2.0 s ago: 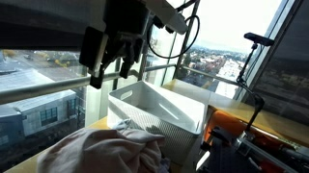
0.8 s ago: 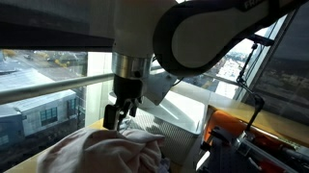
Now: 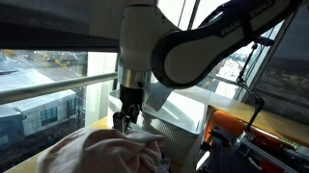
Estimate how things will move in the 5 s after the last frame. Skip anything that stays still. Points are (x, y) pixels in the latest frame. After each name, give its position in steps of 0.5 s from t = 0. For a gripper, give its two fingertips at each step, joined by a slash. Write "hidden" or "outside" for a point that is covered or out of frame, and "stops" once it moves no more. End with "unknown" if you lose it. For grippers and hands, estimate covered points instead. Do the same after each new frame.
small white cloth: (122, 128) (121, 129) (113, 131) (101, 87) (149, 52) hidden hidden hidden hidden hidden hidden
gripper: (133, 122)/(123, 134) (129, 130)/(127, 133) (123, 133)/(122, 133) (116, 89)/(115, 89) (160, 47)/(160, 47) (177, 72)/(175, 73) (173, 66)/(166, 70) (152, 83)/(140, 93) (132, 114)/(120, 131) (124, 135)/(118, 146) (121, 137)/(121, 138)

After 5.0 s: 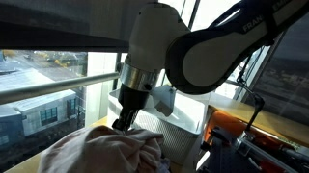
pale pink garment: (103, 152) (114, 120) (129, 82) (150, 55) (160, 83) (167, 90) (168, 70) (168, 58) (166, 69) (168, 75) (166, 90)
gripper: (121, 137)/(121, 138) (115, 80)/(115, 80) outside outside (176, 30)/(176, 30) (179, 53)/(178, 52) outside outside (177, 9)/(177, 9) (178, 24)/(178, 24) (182, 9)/(182, 9)

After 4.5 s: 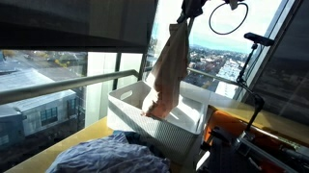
pale pink garment: (168, 76) (166, 91) (165, 106) (163, 118) stops
purple checkered garment: (110, 158) (110, 158) (110, 158) (110, 158) (110, 158) (110, 158) (110, 158) (110, 157) (111, 154) (111, 135) (122, 103)
gripper: (179, 24)/(178, 24) (182, 9)/(182, 9) (180, 19)/(180, 19) (179, 30)/(174, 25) (160, 73)/(151, 77) (144, 117)/(134, 134) (131, 145)/(120, 169) (133, 152)/(127, 167) (131, 145)/(130, 147) (129, 98)/(128, 98) outside

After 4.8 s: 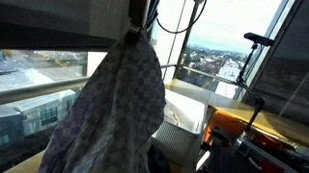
purple checkered garment: (112, 115) (136, 83) (160, 51) (175, 35) (170, 51) (165, 72) (160, 101) (157, 113) stops
gripper: (131, 44)/(131, 44) outside outside outside (182, 6)/(181, 6) (175, 32)/(175, 31) (175, 40)/(174, 39) (170, 29)/(164, 24) (141, 73)/(129, 80) (138, 121)/(128, 141) (136, 143)/(125, 167)

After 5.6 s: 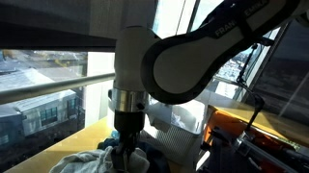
off-white towel: (124, 161) (113, 134) (124, 82) (154, 47) (164, 46) (162, 61) (155, 96) (153, 105) (153, 105) (153, 105) hidden
gripper: (129, 162)/outside (121, 112)/(119, 114) (144, 47)/(141, 46) (174, 24)/(173, 22) (176, 25)/(175, 23) (175, 37)/(172, 35) (171, 38)/(165, 31) (152, 83)/(145, 88) (147, 118)/(141, 132) (145, 126)/(141, 146) (145, 137)/(144, 162)

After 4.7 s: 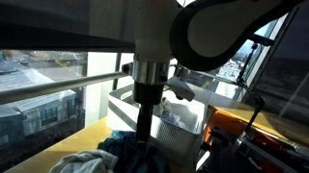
dark teal garment: (134, 153) (134, 154) (133, 155) (132, 154) (129, 151) (125, 139) (120, 103) (139, 65) (170, 40) (189, 48) (165, 62)
light grey towel: (84, 163) (84, 163) (83, 163) (79, 162) (71, 161) (68, 161) stops
gripper: (145, 128)/(142, 147) (144, 145)/outside (143, 163)/outside (139, 165)/outside (129, 150)/(128, 155) (126, 107)/(126, 108) (137, 27)/(136, 27) outside outside outside outside

